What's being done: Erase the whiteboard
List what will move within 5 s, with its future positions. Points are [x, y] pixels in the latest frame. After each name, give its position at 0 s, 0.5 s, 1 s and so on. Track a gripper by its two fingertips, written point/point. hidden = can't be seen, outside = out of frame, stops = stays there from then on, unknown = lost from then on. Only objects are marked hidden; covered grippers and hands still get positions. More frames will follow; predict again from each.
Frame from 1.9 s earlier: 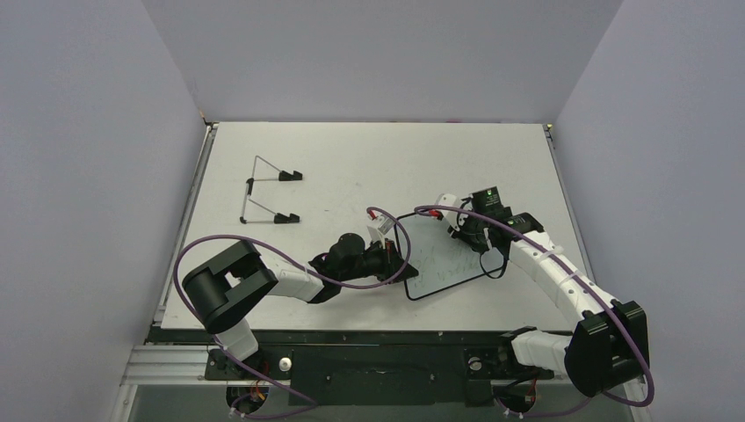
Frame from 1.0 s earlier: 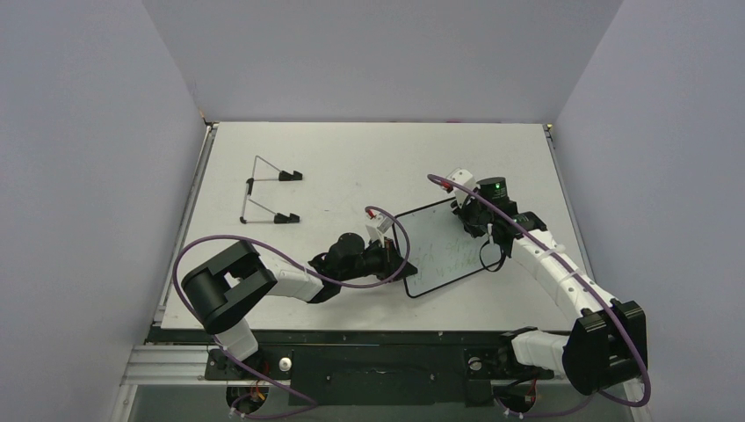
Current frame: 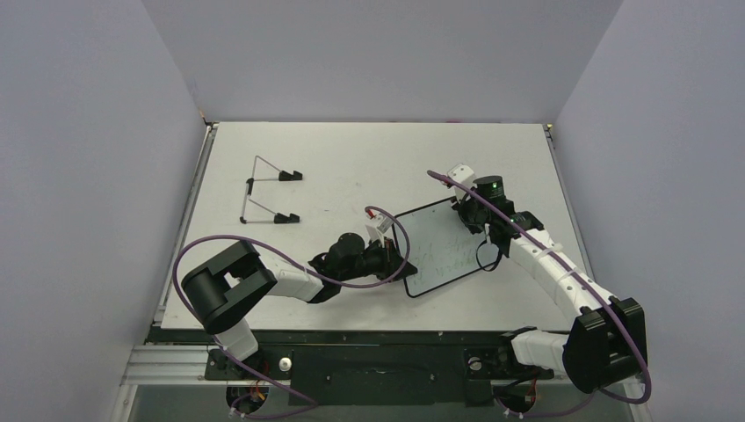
blue eraser: [470, 223] [468, 230] [467, 236] [472, 229] [467, 239] [475, 234] [475, 231] [477, 226] [476, 233] [476, 228] [473, 234]
robot's right gripper: [468, 217]/[473, 213] [457, 233]/[461, 228] [466, 235]/[469, 230] [471, 224]/[476, 219] [463, 239]/[467, 234] [477, 224]/[481, 220] [468, 231]/[472, 226] [479, 218]/[484, 214] [470, 234]/[474, 229] [482, 220]/[487, 216] [467, 232]/[471, 228]

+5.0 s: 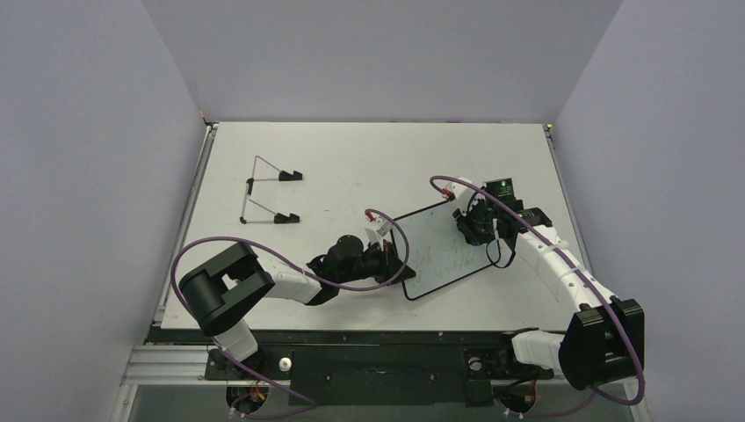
blue eraser: [473, 234] [477, 231] [474, 239] [483, 229] [477, 236] [475, 239] [481, 235] [480, 225] [485, 223] [483, 223] [486, 230]
robot's right gripper: [467, 233]/[471, 228] [476, 228]/[481, 224] [469, 241]/[472, 236] [484, 222]/[489, 219] [476, 238]/[480, 234] [480, 226]/[485, 223] [475, 240]/[479, 236] [474, 223]/[479, 219] [482, 227]/[487, 224] [481, 224]/[485, 220] [481, 235]/[485, 231]

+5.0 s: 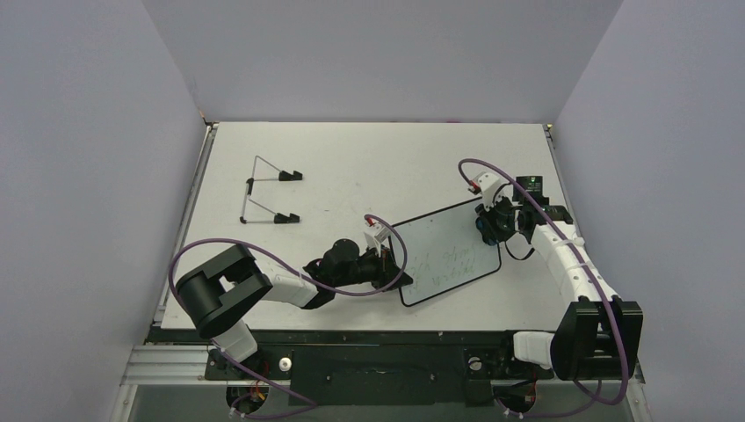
robot's right gripper: [484, 232]/[488, 228] [486, 219]/[491, 216] [473, 230]/[477, 225] [491, 219]/[496, 215] [480, 232]/[484, 227] [480, 240]/[483, 236] [484, 227]/[489, 223] [481, 238]/[485, 234] [492, 227]/[497, 224] stops

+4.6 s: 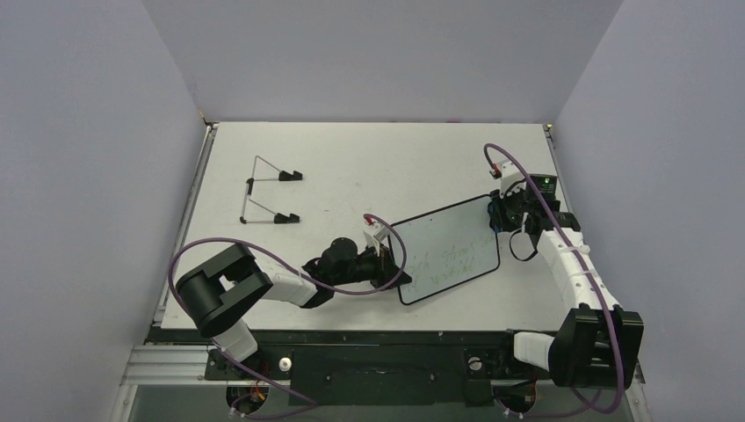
blue eraser: [495, 217] [485, 229] [496, 219] [489, 223] [494, 224] [497, 218] [491, 221] [495, 234] [497, 240] [485, 239] [460, 239]
robot's right gripper: [493, 218]/[499, 215] [483, 232]/[487, 229] [493, 224]/[498, 221] [491, 218]/[497, 216] [484, 233]/[488, 229] [495, 215]/[501, 213] [491, 217]/[496, 214] [492, 235]/[497, 231] [496, 236]/[501, 233] [481, 242]/[485, 238] [454, 243]/[457, 239]

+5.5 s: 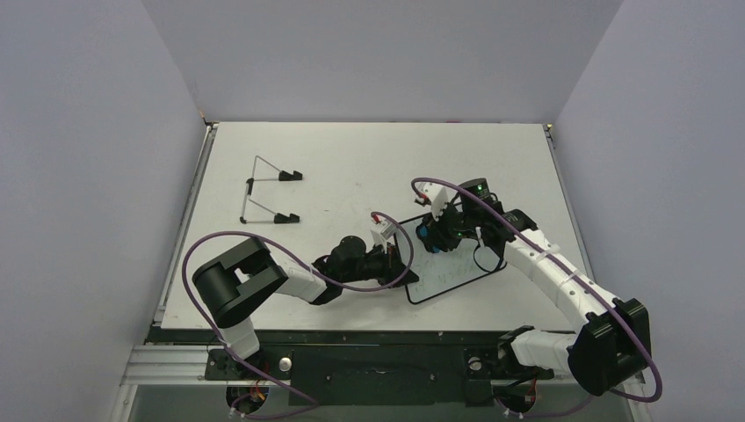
black-framed whiteboard: [451, 248] [454, 252] [455, 252] [455, 251] [451, 248] [444, 242] [427, 236] [399, 224] [395, 226] [396, 232] [406, 244]
blue eraser: [428, 238] [472, 213] [442, 229] [480, 219] [473, 225] [475, 227] [480, 235] [492, 245] stops
robot's left gripper: [417, 276]/[418, 277] [420, 279]/[421, 279] [421, 279]/[422, 280] [422, 279]/[423, 279] [416, 275]/[417, 276] [412, 273]/[413, 273] [386, 261]/[387, 262] [373, 260]/[375, 261] [366, 263]/[367, 264] [369, 269]/[370, 270] [377, 273]/[379, 275]
robot's right gripper: [426, 239]/[429, 235] [471, 211]/[476, 208] [431, 235]/[434, 230] [469, 227]/[473, 223] [472, 225]/[476, 221] [471, 229]/[475, 225] [483, 234]/[487, 230] [489, 247]/[495, 245] [481, 250]/[501, 245] [472, 240]/[490, 213] [428, 228]/[423, 190]

